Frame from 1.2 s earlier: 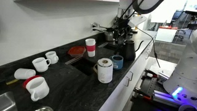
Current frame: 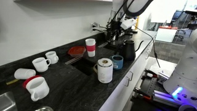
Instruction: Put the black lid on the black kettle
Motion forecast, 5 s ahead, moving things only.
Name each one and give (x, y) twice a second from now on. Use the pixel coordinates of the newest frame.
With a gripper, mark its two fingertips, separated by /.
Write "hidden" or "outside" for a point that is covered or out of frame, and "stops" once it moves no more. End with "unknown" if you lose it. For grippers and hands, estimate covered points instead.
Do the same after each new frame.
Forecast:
black kettle lid: (102, 59) (102, 59) (102, 59) (102, 59) (102, 59) (102, 59) (102, 59) (102, 59) (101, 55) (101, 49) (103, 35)
black robot gripper: (109, 43)/(116, 40) (107, 44)/(114, 41) (102, 50)/(108, 47) (101, 55)/(108, 51) (101, 57)/(108, 53) (101, 59)/(107, 55) (101, 58)/(106, 56) (101, 58)/(104, 56) (100, 54)/(102, 53) (100, 48)/(102, 47) (103, 34)/(105, 33)

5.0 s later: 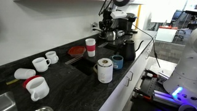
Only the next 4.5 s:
black kettle lid: (103, 35) (116, 33) (120, 33) (123, 34) (128, 35) (130, 38) (130, 39) stops
black robot gripper: (103, 34)/(105, 33) (115, 31)/(117, 30) (119, 31)/(122, 31) (122, 32)/(125, 32) (126, 33)/(129, 33) (128, 36)/(131, 36) (128, 37)/(131, 37) (128, 38)/(131, 38) (127, 37)/(132, 37) (124, 36)/(135, 36)

